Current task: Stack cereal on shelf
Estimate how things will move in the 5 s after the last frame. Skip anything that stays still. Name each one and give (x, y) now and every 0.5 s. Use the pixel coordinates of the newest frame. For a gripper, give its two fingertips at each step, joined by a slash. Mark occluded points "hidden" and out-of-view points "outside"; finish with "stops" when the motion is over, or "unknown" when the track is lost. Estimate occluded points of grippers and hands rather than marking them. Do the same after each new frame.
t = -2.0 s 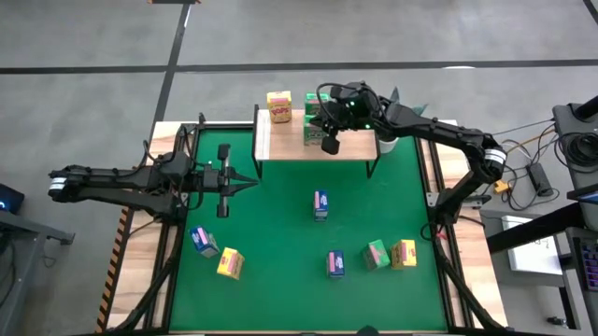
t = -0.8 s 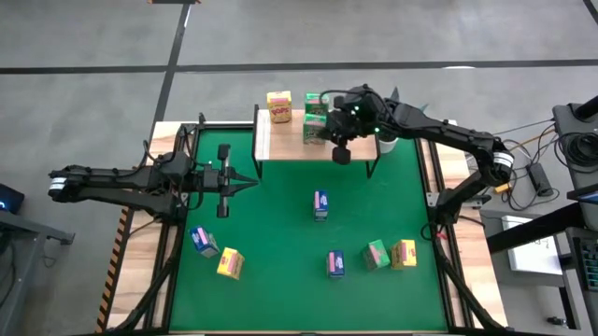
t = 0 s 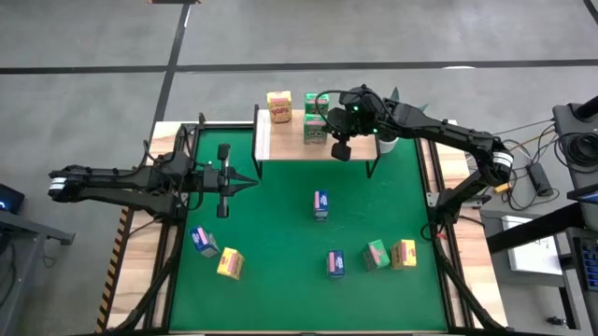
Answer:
blue cereal box: (320, 205) (320, 205) (320, 205) (320, 205) (320, 205) hidden hidden hidden (349, 151) (349, 142) (349, 127)
robot's right gripper: (322, 128)/(322, 128) (320, 134)/(320, 134) (320, 180)/(320, 180) (320, 209)/(321, 207) (317, 202)/(329, 195) (313, 206)/(325, 199) (314, 207)/(324, 200) (316, 206)/(323, 200) (347, 178)/(351, 170) (358, 125)/(361, 116) (351, 111)/(353, 103)

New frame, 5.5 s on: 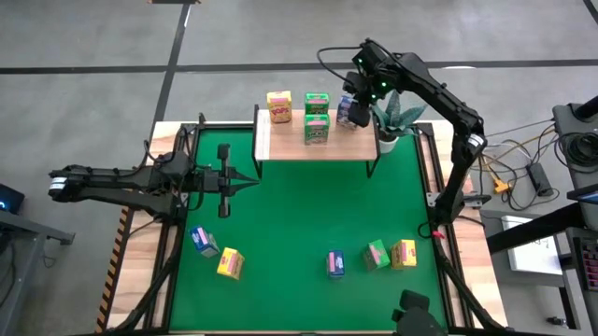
robot's right gripper: (348, 111)/(352, 100) (350, 105)/(355, 93) (348, 137)/(348, 136) (350, 121)/(350, 121) (354, 115)/(354, 115) (342, 120)/(342, 120) (344, 119)/(344, 119) (348, 118)/(348, 118) (351, 118)/(351, 118) (346, 123)/(346, 123) (334, 155)/(334, 155)

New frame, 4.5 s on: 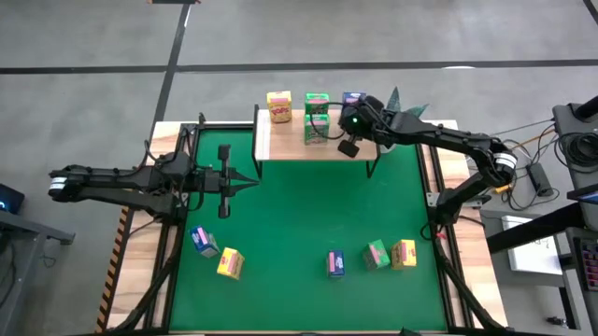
robot's left gripper: (259, 182)/(259, 182) (259, 183)/(259, 183) (260, 186)/(260, 186) (260, 221)/(260, 221) (218, 239)/(220, 240) (196, 235)/(212, 235) (191, 236)/(207, 236) (193, 240)/(208, 240) (195, 241)/(206, 241) (204, 233)/(213, 235) (266, 194)/(273, 202)
robot's right gripper: (346, 123)/(346, 123) (334, 155)/(334, 155) (336, 177)/(336, 177) (340, 172)/(340, 172) (345, 170)/(345, 170) (346, 170)/(346, 170) (346, 171)/(346, 171) (345, 172)/(346, 172) (345, 172)/(345, 172) (351, 169)/(351, 169) (374, 190)/(374, 190)

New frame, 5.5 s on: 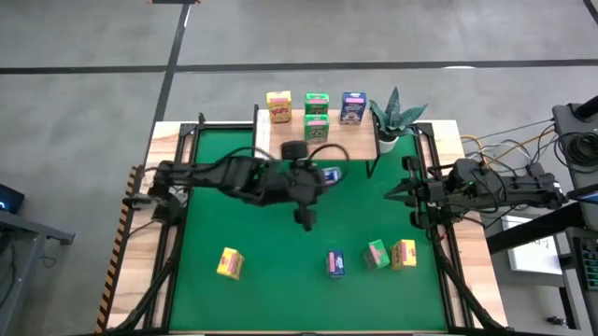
blue cereal box: (328, 176) (345, 150) (352, 138) stops
robot's left gripper: (323, 170)/(324, 181) (344, 137)/(346, 147) (350, 130)/(353, 139) (351, 126)/(355, 134) (352, 126)/(355, 134) (350, 122)/(354, 135) (348, 120)/(352, 135) (324, 134)/(326, 147) (291, 157)/(294, 167) (280, 172)/(282, 182) (272, 168)/(275, 178)
robot's right gripper: (386, 196)/(386, 196) (396, 195)/(396, 195) (398, 194)/(398, 194) (398, 194)/(398, 194) (398, 194)/(398, 194) (398, 194)/(398, 194) (398, 194)/(398, 194) (382, 182)/(382, 182) (361, 178)/(361, 178) (351, 168)/(351, 168) (346, 129)/(346, 129)

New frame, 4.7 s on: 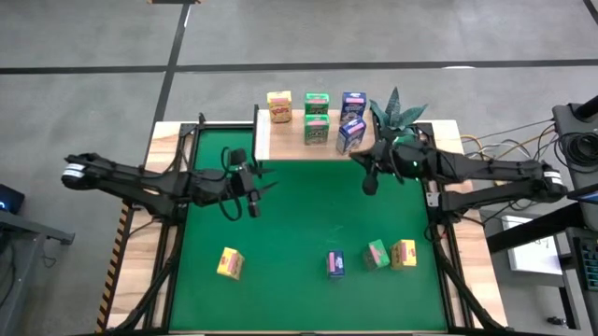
blue cereal box: (350, 134) (350, 135) (349, 137) (348, 136) (350, 132) (352, 127) stops
robot's right gripper: (349, 152)/(349, 152) (343, 120)/(343, 120) (343, 122)/(343, 122) (343, 130)/(343, 130) (347, 121)/(347, 121) (351, 114)/(351, 114) (354, 121)/(354, 121) (350, 132)/(350, 132) (347, 129)/(347, 129) (353, 131)/(353, 131) (358, 127)/(358, 127)

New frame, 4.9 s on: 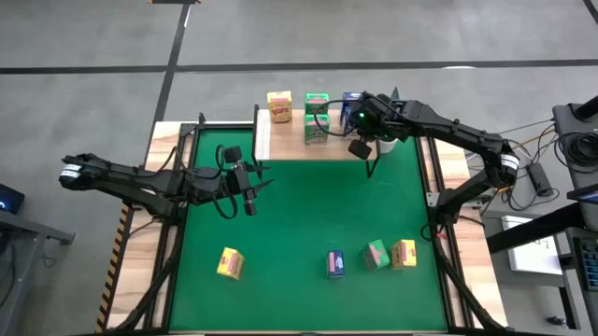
robot's right gripper: (358, 126)/(358, 126) (358, 130)/(358, 130) (354, 127)/(354, 127) (350, 131)/(350, 131) (349, 129)/(349, 129) (353, 129)/(353, 129) (361, 130)/(361, 130) (369, 133)/(369, 133) (369, 119)/(369, 119) (370, 119)/(370, 119) (366, 114)/(366, 114)

